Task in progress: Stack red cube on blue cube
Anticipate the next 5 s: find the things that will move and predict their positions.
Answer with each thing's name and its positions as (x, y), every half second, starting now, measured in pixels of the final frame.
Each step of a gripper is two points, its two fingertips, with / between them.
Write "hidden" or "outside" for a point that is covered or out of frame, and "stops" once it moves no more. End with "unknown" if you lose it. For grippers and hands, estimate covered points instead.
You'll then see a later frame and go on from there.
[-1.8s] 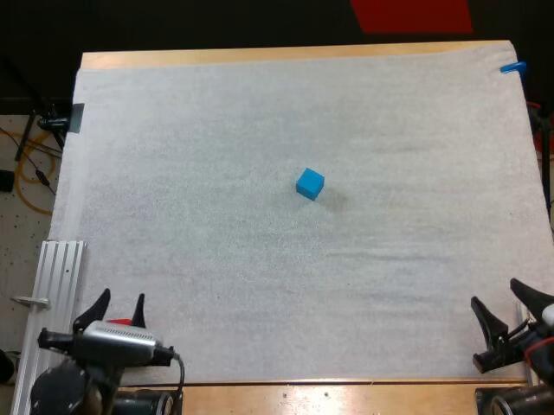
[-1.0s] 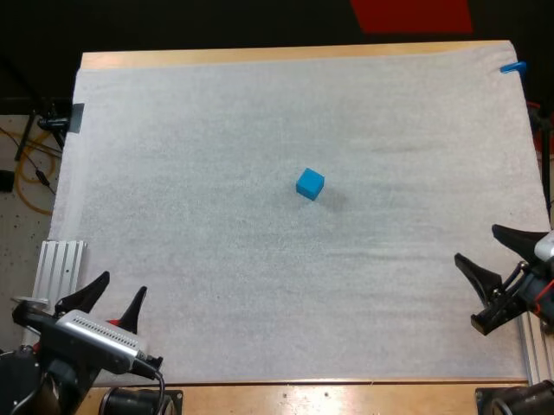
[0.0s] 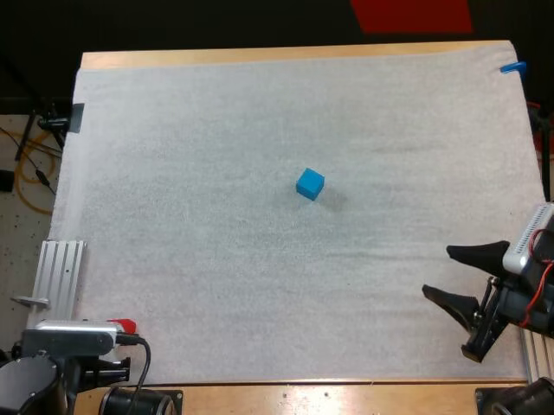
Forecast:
red cube: (120, 333) (120, 333) (120, 333) (120, 333) (120, 333) (120, 333) (120, 333) (120, 333) (142, 336) (161, 340) (176, 346)
robot's left gripper: (45, 330)/(83, 325) (46, 331)/(82, 323) (56, 318)/(84, 310) (65, 310)/(67, 309) (65, 309)/(65, 309) (63, 312)/(63, 312) (80, 315)/(80, 315) (90, 321)/(90, 321) (119, 320)/(119, 320) (153, 325)/(153, 325) (181, 333)/(181, 333)
robot's right gripper: (428, 293)/(447, 249) (398, 316)/(405, 269) (373, 312)/(377, 266) (373, 312)/(377, 266) (373, 312)/(377, 266) (373, 312)/(377, 266) (373, 312)/(377, 266) (372, 312)/(377, 266) (371, 306)/(376, 260) (368, 299)/(374, 253) (368, 298)/(375, 252)

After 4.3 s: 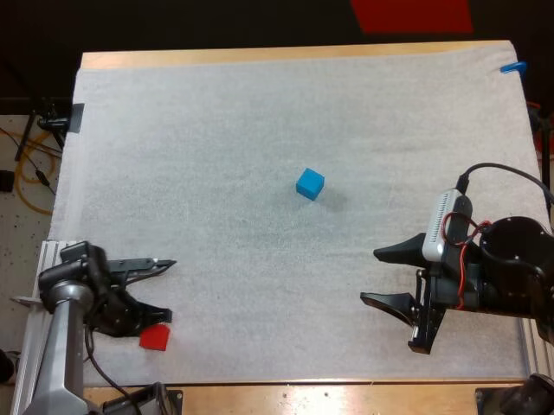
red cube: (155, 337) (170, 343) (185, 350) (189, 351) (191, 350) (194, 348) (197, 346) (215, 340) (234, 334) (246, 330) (246, 330)
robot's left gripper: (138, 326)/(138, 326) (173, 327)/(173, 327) (173, 318)/(173, 318) (153, 332)/(153, 332) (149, 367)/(149, 367) (158, 360)/(158, 360) (177, 356)/(177, 356) (199, 333)/(199, 333) (247, 310)/(247, 310) (235, 256)/(235, 256) (199, 284)/(199, 284)
robot's right gripper: (367, 300)/(374, 253) (368, 298)/(375, 252) (368, 298)/(375, 252) (368, 298)/(375, 252) (366, 295)/(373, 249) (366, 295)/(373, 248) (366, 295)/(373, 248) (366, 295)/(373, 248) (365, 292)/(372, 246) (366, 288)/(375, 242) (353, 283)/(361, 239)

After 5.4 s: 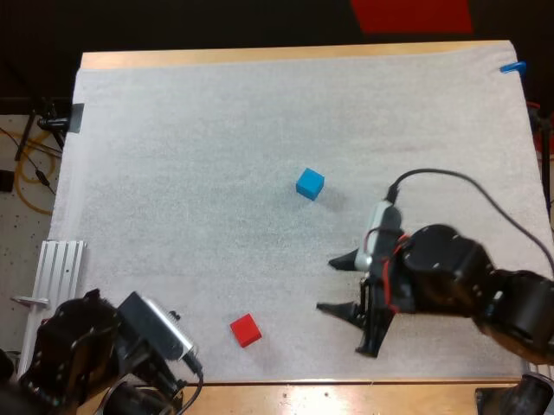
red cube: (246, 330) (246, 330) (246, 330) hidden hidden hidden (243, 323) (281, 251) (307, 179) (309, 165) (310, 169)
robot's left gripper: (172, 320)/(172, 320) (166, 329)/(166, 329) (161, 330)/(161, 330) (153, 330)/(153, 330) (152, 330)/(152, 330) (152, 330)/(152, 330) (152, 330)/(152, 330) (157, 314)/(157, 314) (169, 288)/(175, 292) stops
robot's right gripper: (323, 308)/(326, 264) (279, 333)/(281, 290) (247, 332)/(256, 295) (239, 329)/(256, 298) (228, 340)/(245, 308) (236, 342)/(253, 311) (239, 333)/(250, 309) (275, 254)/(290, 233) (305, 179)/(322, 159) (301, 170)/(317, 152) (303, 176)/(320, 160)

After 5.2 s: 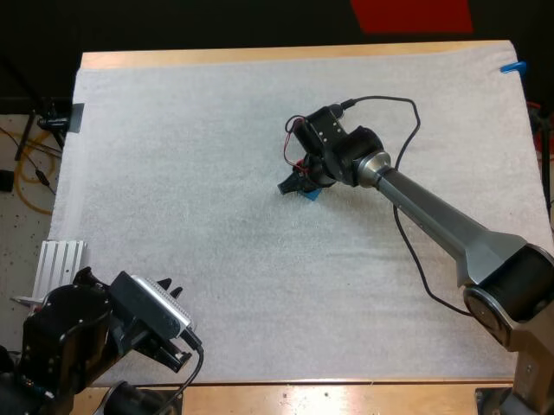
robot's left gripper: (167, 287)/(177, 292) (167, 287)/(177, 292) (168, 285)/(177, 291) (172, 201)/(183, 205) (125, 129)/(135, 130) (113, 131)/(124, 132) (89, 166)/(101, 166) (80, 263)/(93, 264) (91, 339)/(103, 341) (96, 335)/(108, 336) (114, 298)/(125, 299)
robot's right gripper: (303, 176)/(320, 160) (304, 178)/(320, 162) (302, 179)/(322, 159) (313, 139)/(336, 116) (427, 77)/(459, 62) (552, 66)/outside (540, 144)/outside (543, 219)/outside (551, 288)/outside (531, 302)/outside (513, 293)/(552, 279)

